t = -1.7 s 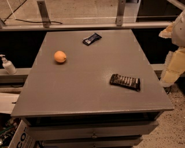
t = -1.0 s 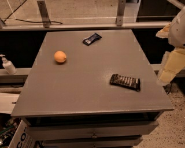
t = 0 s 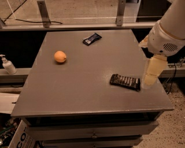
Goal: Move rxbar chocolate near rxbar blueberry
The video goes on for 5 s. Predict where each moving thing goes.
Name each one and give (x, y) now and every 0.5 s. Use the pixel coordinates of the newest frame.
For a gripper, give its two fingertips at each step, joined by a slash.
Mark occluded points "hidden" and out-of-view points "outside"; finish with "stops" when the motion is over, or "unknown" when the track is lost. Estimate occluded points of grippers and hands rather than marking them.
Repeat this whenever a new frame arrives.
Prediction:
black rxbar chocolate bar: (125, 82) (125, 82) (125, 82) (125, 82) (125, 82) (125, 82) (125, 83) (126, 79) (126, 68) (127, 60) (126, 58)
robot gripper: (146, 87)/(139, 46) (140, 91)/(134, 52) (136, 94)/(131, 56) (133, 95)/(129, 59) (130, 97)/(126, 62) (129, 94)/(126, 67) (128, 92)/(125, 73) (127, 87)/(125, 74) (127, 74)/(126, 63) (127, 65)/(126, 56) (127, 63)/(126, 53)

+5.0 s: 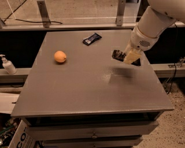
black rxbar chocolate bar: (126, 58) (124, 50) (120, 45) (115, 41) (110, 41) (106, 40) (104, 41) (104, 41) (105, 40) (104, 41) (104, 44)
robot gripper: (127, 63)/(126, 53) (124, 55)/(124, 46) (120, 49)/(120, 40) (115, 45)/(115, 37) (111, 45)/(111, 37) (107, 45)/(107, 37) (104, 46)/(104, 38) (104, 45)/(104, 37) (104, 45)/(105, 37) (104, 45)/(105, 37) (104, 48)/(105, 36)

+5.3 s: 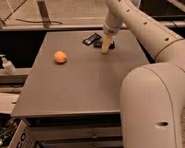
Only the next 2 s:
robot gripper: (104, 52)/(105, 33) (105, 54)/(106, 32) (108, 53)/(111, 30) (115, 52)/(119, 26) (123, 54)/(127, 27)

